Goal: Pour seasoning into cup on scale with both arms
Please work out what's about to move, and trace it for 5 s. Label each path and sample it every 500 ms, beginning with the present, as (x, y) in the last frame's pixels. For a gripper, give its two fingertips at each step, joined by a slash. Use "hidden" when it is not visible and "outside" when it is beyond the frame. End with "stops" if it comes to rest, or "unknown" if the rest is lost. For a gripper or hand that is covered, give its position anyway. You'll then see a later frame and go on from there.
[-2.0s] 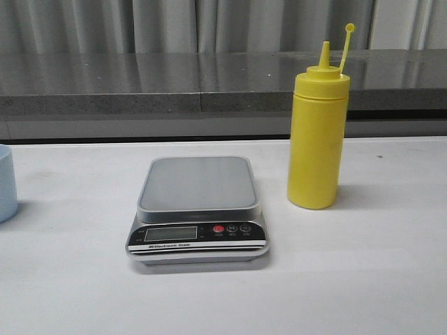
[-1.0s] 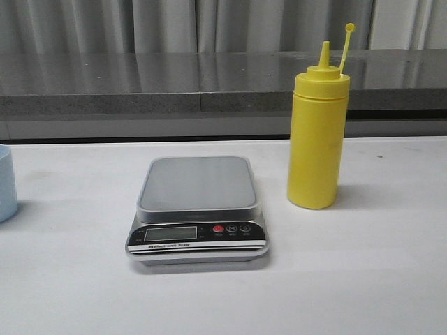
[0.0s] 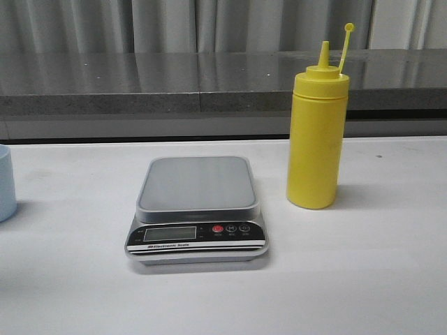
light blue cup: (4, 183) (4, 183) (4, 183) (4, 183) (5, 182) (7, 181) (8, 137) (87, 110) (155, 102) (188, 135) (188, 147)
robot's left gripper: outside outside outside outside outside outside outside (17, 56)/(19, 56) (135, 96)/(137, 96) (159, 133)/(160, 133) (159, 137)/(161, 137)

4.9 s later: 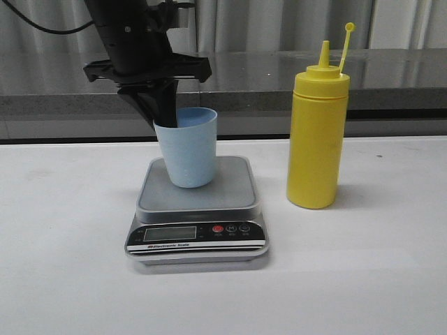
robot's left gripper: (159, 137)/(161, 137) (146, 138)/(171, 139) (132, 91)/(169, 89) (14, 21)/(54, 14) outside outside stops

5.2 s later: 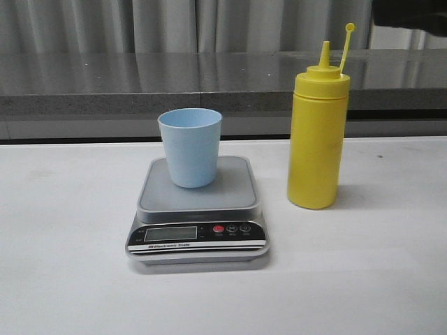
yellow squeeze bottle: (318, 134) (318, 134) (318, 134) (318, 134) (317, 133) (315, 132) (314, 121) (298, 99) (286, 86) (283, 80) (279, 79)
robot's right gripper: (395, 1)/outside (344, 111)/(392, 91) (326, 128)/(373, 116) (320, 139)/(366, 132) (309, 132)/(353, 126) (298, 125)/(335, 118) (295, 121)/(329, 114) (277, 92)/(308, 77) (268, 92)/(288, 62) (272, 93)/(274, 54) (273, 102)/(261, 62)

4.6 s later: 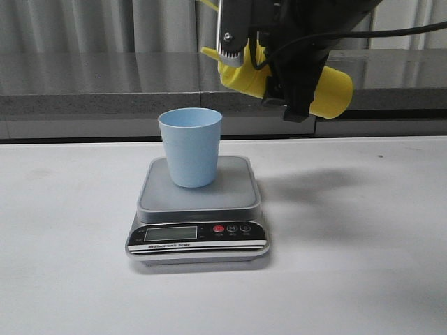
yellow squeeze bottle: (283, 79) (278, 80) (278, 78) (281, 67) (284, 56) (294, 77) (303, 99) (312, 121) (304, 130) stops
robot's right gripper: (272, 96)/(272, 56) (273, 99)/(260, 60) (273, 98)/(260, 59) (265, 99)/(262, 58) (265, 57)/(288, 27) (274, 76)/(306, 60) (299, 97)/(335, 87) (293, 115)/(328, 104) (284, 130)/(317, 118) (282, 130)/(316, 118) (278, 135)/(319, 120)

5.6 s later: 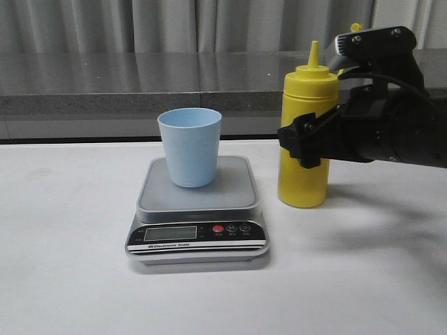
robot's right gripper: (295, 136)/(338, 122) (329, 109)/(379, 99) (424, 11)/outside outside stops

